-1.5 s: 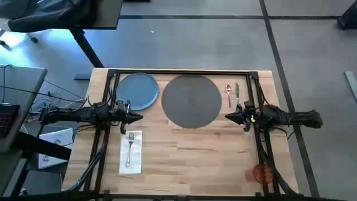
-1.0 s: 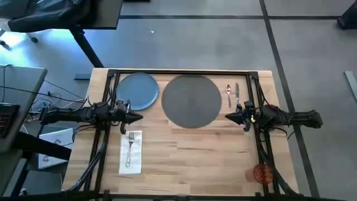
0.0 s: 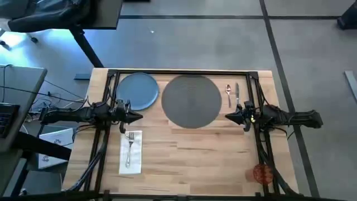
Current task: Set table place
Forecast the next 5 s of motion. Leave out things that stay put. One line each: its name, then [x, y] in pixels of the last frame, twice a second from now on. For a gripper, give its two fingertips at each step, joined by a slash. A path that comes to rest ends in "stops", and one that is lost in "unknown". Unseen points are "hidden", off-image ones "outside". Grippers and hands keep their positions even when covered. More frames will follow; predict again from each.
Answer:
silver fork: [129, 150] [129, 150] [129, 150] [130, 150] [128, 147] [130, 148] [131, 149] [160, 145] [197, 139] [227, 135] [229, 138]
left gripper: [143, 116]/[143, 117] [139, 129]/[136, 129] [135, 141]/[129, 140] [134, 148]/[127, 146] [130, 145]/[127, 144] [133, 146]/[127, 144] [133, 146]/[129, 145] [162, 141]/[159, 141] [198, 135]/[196, 136] [228, 131]/[225, 132] [230, 133]/[224, 134]

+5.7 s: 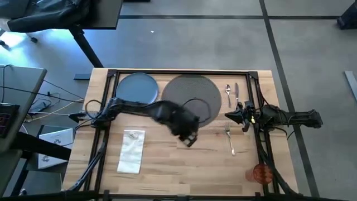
white napkin: [131, 152] [131, 152] [131, 152] [132, 152] [150, 146] [195, 132] [183, 118] [181, 121] [178, 119] [186, 124] [193, 127]
left gripper: [194, 141]/[187, 143] [149, 156]/[142, 157] [126, 164]/[120, 165] [124, 166]/[119, 165] [140, 152]/[138, 152] [179, 118]/[178, 119] [169, 129]/[169, 130] [176, 128]/[176, 129] [177, 127]/[176, 128] [171, 131]/[170, 135] [182, 137]/[182, 144]
right gripper: [224, 114]/[224, 115] [225, 110]/[225, 111] [225, 112]/[225, 113] [225, 112]/[225, 113] [225, 112]/[225, 113] [226, 113]/[226, 114] [219, 122]/[219, 123] [195, 131]/[196, 134] [176, 124]/[178, 129] [194, 123]/[194, 125] [206, 129]/[207, 131]

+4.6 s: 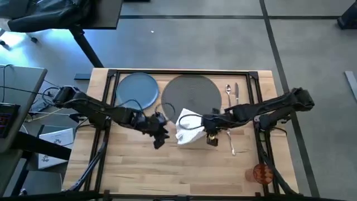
white napkin: [190, 127] [194, 127] [193, 133] [192, 138] [189, 141] [190, 140] [198, 138] [204, 137] [206, 139] [204, 127] [198, 119]
left gripper: [169, 131]/[169, 137] [186, 138]/[185, 145] [183, 132]/[182, 139] [182, 128]/[181, 133] [189, 126]/[188, 128] [188, 130]/[187, 131] [193, 124]/[193, 130] [196, 120]/[197, 128] [197, 121]/[199, 126] [194, 116]/[194, 117] [184, 113]/[183, 115]
right gripper: [199, 124]/[199, 126] [208, 130]/[209, 132] [211, 131]/[211, 133] [209, 130]/[209, 135] [192, 125]/[189, 133] [197, 121]/[197, 122] [211, 115]/[211, 117] [220, 114]/[220, 115] [222, 118]/[222, 120] [225, 114]/[225, 115] [226, 112]/[226, 114]

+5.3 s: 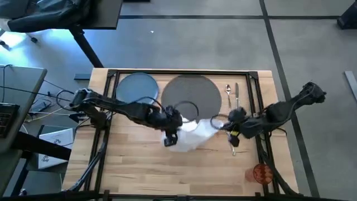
white napkin: [193, 135] [192, 145] [193, 145] [191, 145] [191, 145] [203, 137] [205, 135] [205, 136] [206, 137] [205, 137] [203, 138]
left gripper: [180, 128]/[178, 130] [172, 137]/[171, 138] [167, 139]/[166, 141] [171, 140]/[170, 147] [171, 141]/[170, 148] [185, 138]/[186, 147] [189, 150]/[190, 159] [188, 156]/[187, 162] [185, 158]/[184, 162] [181, 158]/[180, 160] [177, 144]/[175, 149]
right gripper: [221, 127]/[222, 128] [228, 140]/[228, 141] [229, 144]/[230, 149] [224, 151]/[226, 156] [220, 147]/[221, 149] [234, 117]/[234, 118] [237, 110]/[238, 112] [238, 113]/[240, 117] [238, 116]/[241, 121] [237, 117]/[240, 123] [228, 130]/[230, 137]

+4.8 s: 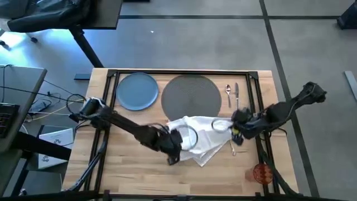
left gripper: [178, 151]/[177, 155] [175, 134]/[173, 140] [172, 128]/[170, 134] [172, 134]/[170, 140] [172, 137]/[170, 143] [171, 139]/[169, 144] [172, 140]/[171, 146] [183, 138]/[181, 144] [193, 135]/[191, 142] [197, 134]/[196, 141] [190, 141]/[188, 146]
right gripper: [231, 126]/[234, 132] [223, 135]/[225, 143] [216, 141]/[218, 149] [212, 141]/[214, 148] [211, 141]/[213, 147] [211, 143]/[213, 148] [209, 141]/[210, 143] [206, 130]/[207, 132] [204, 119]/[205, 121] [200, 110]/[201, 113] [214, 131]/[215, 137]

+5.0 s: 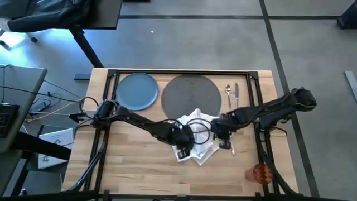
white napkin: [199, 137] [199, 137] [196, 141] [194, 151] [195, 155] [196, 158] [197, 158] [197, 157] [197, 157] [196, 157] [193, 155]
left gripper: [190, 141]/[188, 146] [186, 141]/[185, 143] [181, 139]/[180, 141] [167, 142]/[166, 144] [166, 147]/[165, 149] [164, 150]/[163, 152] [171, 150]/[170, 156] [176, 151]/[175, 158] [173, 151]/[172, 155] [169, 141]/[168, 144] [165, 138]/[164, 140]
right gripper: [214, 131]/[215, 137] [220, 137]/[221, 141] [221, 140]/[221, 142] [221, 142]/[222, 144] [222, 146]/[223, 148] [223, 150]/[224, 152] [223, 151]/[224, 153] [224, 152]/[224, 153] [224, 152]/[225, 154] stops

